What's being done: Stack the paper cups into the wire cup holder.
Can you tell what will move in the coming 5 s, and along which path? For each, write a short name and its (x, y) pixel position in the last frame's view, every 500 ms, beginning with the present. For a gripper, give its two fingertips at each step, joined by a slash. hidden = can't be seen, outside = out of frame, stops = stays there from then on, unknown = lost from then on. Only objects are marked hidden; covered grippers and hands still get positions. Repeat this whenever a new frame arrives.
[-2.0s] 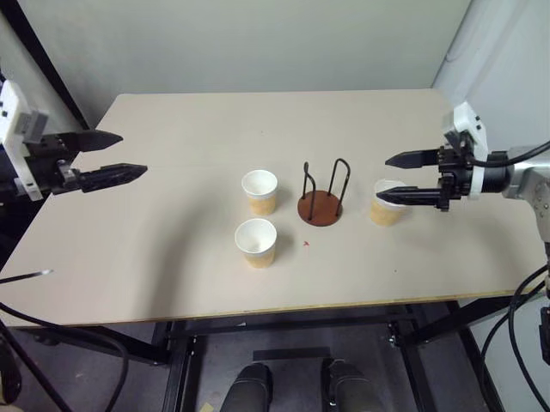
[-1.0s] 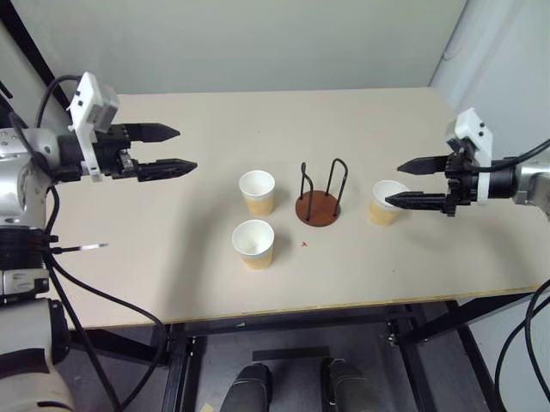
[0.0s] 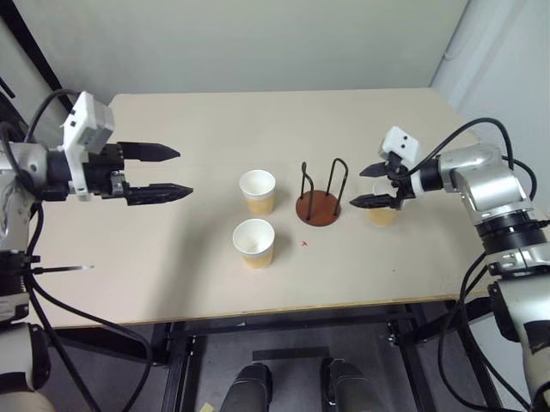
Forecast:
wire cup holder with wooden base: (322, 197) (321, 197) (319, 198) (333, 204) (319, 209) (306, 213) stops
white and orange paper cup: (388, 203) (388, 203) (388, 203) (388, 203) (384, 203) (384, 203) (384, 203) (384, 203) (384, 203) (385, 203) (389, 178)
left gripper: (180, 154)/(193, 190) (176, 152)/(191, 188) (173, 150)/(188, 186) (195, 177)/(203, 216) (201, 175)/(205, 216) (201, 181)/(206, 224) (200, 179)/(205, 223) (200, 174)/(206, 218) (197, 168)/(204, 211) (194, 166)/(201, 209) (185, 166)/(194, 209)
right gripper: (359, 174)/(349, 203) (343, 179)/(336, 199) (328, 186)/(326, 196) (345, 197)/(344, 200) (331, 203)/(331, 207) (316, 205)/(316, 210) (319, 201)/(319, 216) (340, 199)/(338, 232) (369, 197)/(368, 233) (378, 194)/(377, 222) (385, 177)/(382, 192)

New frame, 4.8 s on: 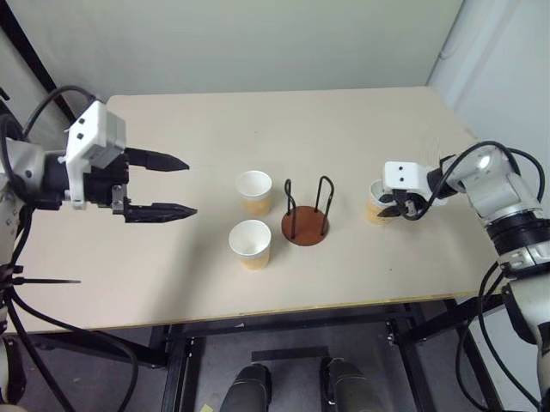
white and orange paper cup: (386, 203) (394, 141) (356, 152) (319, 163) (314, 170) (311, 192) (307, 205) stops
left gripper: (190, 167)/(198, 210) (179, 165)/(188, 208) (175, 166)/(185, 208) (171, 167)/(182, 209) (170, 168)/(182, 210) (178, 170)/(188, 213) (207, 200)/(202, 245) (239, 225)/(222, 270) (247, 237)/(225, 279) (249, 242)/(227, 283) (257, 248)/(242, 277)
right gripper: (378, 199)/(376, 215) (396, 145)/(389, 156) (360, 158)/(355, 169) (324, 170)/(321, 181) (317, 178)/(316, 190) (302, 162)/(307, 195) (311, 143)/(312, 191) (331, 142)/(325, 189) (346, 154)/(341, 201) (357, 170)/(356, 219) (360, 179)/(360, 228)

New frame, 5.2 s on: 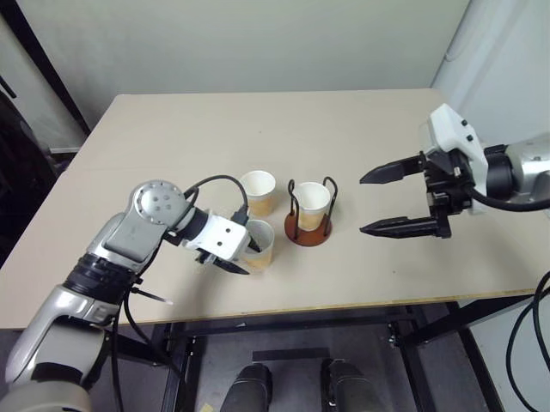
wire cup holder with wooden base: (309, 215) (311, 215) (314, 215) (321, 217) (330, 217) (332, 217) stops
white and orange paper cup: (311, 205) (314, 205) (316, 205) (324, 207) (332, 207) (335, 207) stops
white and orange paper cup: (253, 244) (242, 241) (270, 148) (305, 139) (332, 152) (338, 170) (338, 177) (340, 199) (338, 203) stops
white and orange paper cup: (258, 192) (260, 191) (264, 191) (271, 191) (278, 191) (282, 191) (283, 191) stops
left gripper: (260, 251)/(250, 274) (238, 252)/(238, 259) (265, 157)/(269, 166) (303, 148)/(305, 157) (328, 161)/(330, 170) (334, 178)/(335, 186) (336, 182)/(334, 192) (341, 186)/(331, 204) (344, 155)/(329, 194) (293, 156)/(277, 196) (284, 178)/(266, 211)
right gripper: (359, 181)/(359, 230) (361, 181)/(361, 228) (370, 179)/(370, 221) (376, 184)/(373, 227) (403, 174)/(393, 218) (405, 175)/(393, 218) (405, 175)/(393, 219) (405, 175)/(393, 219) (398, 164)/(385, 209) (376, 169)/(370, 216) (370, 167)/(368, 216)

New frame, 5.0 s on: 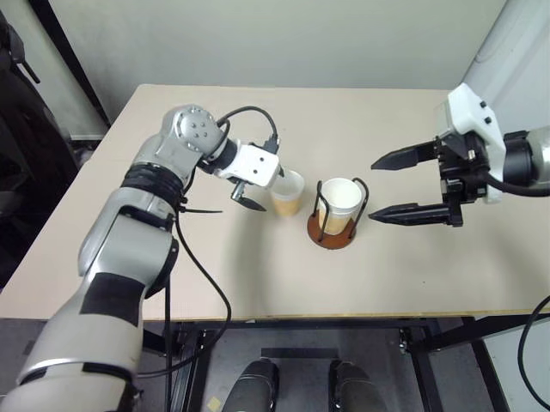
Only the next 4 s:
white and orange paper cup: (287, 192) (287, 192) (284, 194) (284, 173) (309, 150) (336, 150) (345, 159) (347, 169) (347, 179)
left gripper: (284, 178)/(266, 211) (289, 185)/(276, 213) (283, 200)/(280, 210) (282, 180)/(282, 186) (304, 156)/(305, 164) (331, 155)/(332, 165) (342, 162)/(342, 172) (343, 173)/(342, 183) (343, 183)/(341, 193)
right gripper: (370, 167)/(368, 216) (372, 170)/(368, 218) (373, 172)/(370, 219) (379, 162)/(375, 208) (397, 158)/(391, 200) (410, 152)/(406, 198) (425, 140)/(418, 191) (431, 141)/(422, 194) (432, 142)/(422, 196)

